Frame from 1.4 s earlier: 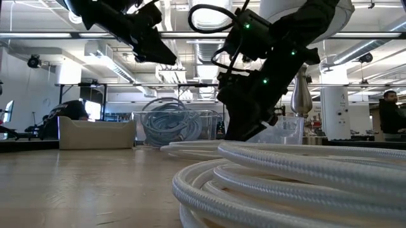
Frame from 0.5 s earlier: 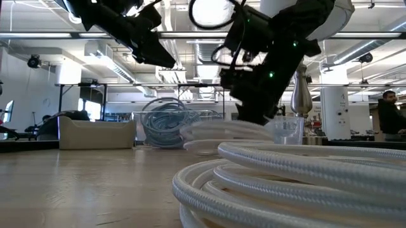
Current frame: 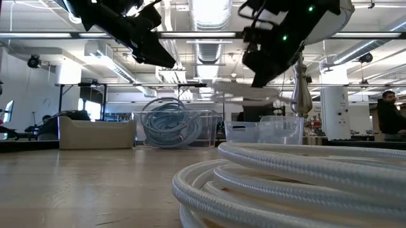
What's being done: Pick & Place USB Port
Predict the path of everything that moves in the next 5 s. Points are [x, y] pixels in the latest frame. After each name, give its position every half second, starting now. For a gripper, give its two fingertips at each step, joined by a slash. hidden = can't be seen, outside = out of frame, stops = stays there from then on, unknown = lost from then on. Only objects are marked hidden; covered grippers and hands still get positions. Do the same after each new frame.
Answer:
white coiled USB cable: [246, 94] [251, 106] [257, 119] [260, 127] stops
robot's right gripper: [253, 90]/[253, 90] [276, 76]/[276, 76] [273, 102]/[273, 102] [273, 114]/[274, 113] [272, 114]/[273, 113] [267, 112]/[271, 106] [248, 100]/[252, 98] [257, 91]/[257, 95] [299, 123]/[292, 131] [309, 139]/[300, 151] [311, 191]/[300, 192]

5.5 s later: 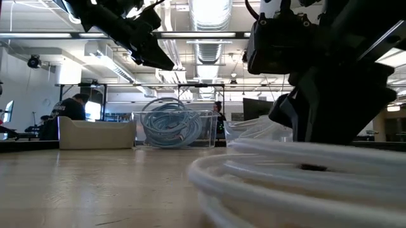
white coiled USB cable: [261, 129] [261, 129] [261, 129] [261, 129] [263, 130] [265, 131] [267, 131] stops
white coiled USB cable: [313, 184] [291, 138] [253, 71] [256, 88] [258, 99] [260, 109] [261, 115] [262, 116] [264, 117] [266, 119] [268, 121]
robot's left gripper: [170, 68]/[172, 66] [170, 69]/[171, 66] [170, 68]/[172, 65] [170, 69]/[172, 65] [169, 69]/[172, 66] [169, 69]/[171, 66] [168, 71]/[170, 67] [165, 77]/[167, 74] stops
robot's right gripper: [303, 191]/[298, 191] [268, 117]/[268, 117] [257, 55]/[257, 55] [269, 68]/[269, 68] [267, 99]/[267, 99] [271, 101]/[271, 101] [272, 96]/[272, 96] [272, 96]/[272, 96] [283, 97]/[283, 97] [282, 102]/[282, 102] [279, 106]/[283, 102]

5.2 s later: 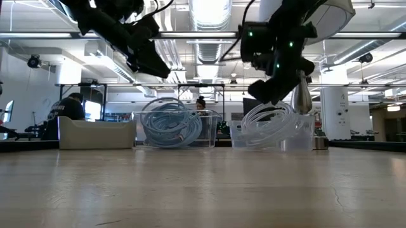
robot's left gripper: [166, 76]/[168, 72] [159, 55]/[161, 50] [136, 52]/[136, 45] [120, 51]/[119, 43] [114, 58]/[112, 51] [111, 63]/[108, 57] [109, 75]/[107, 70] stops
robot's right gripper: [275, 103]/[280, 100] [266, 71]/[268, 70] [279, 25]/[275, 28] [298, 32]/[293, 35] [312, 40]/[307, 44] [320, 46]/[315, 50] [325, 50]/[320, 53] stops

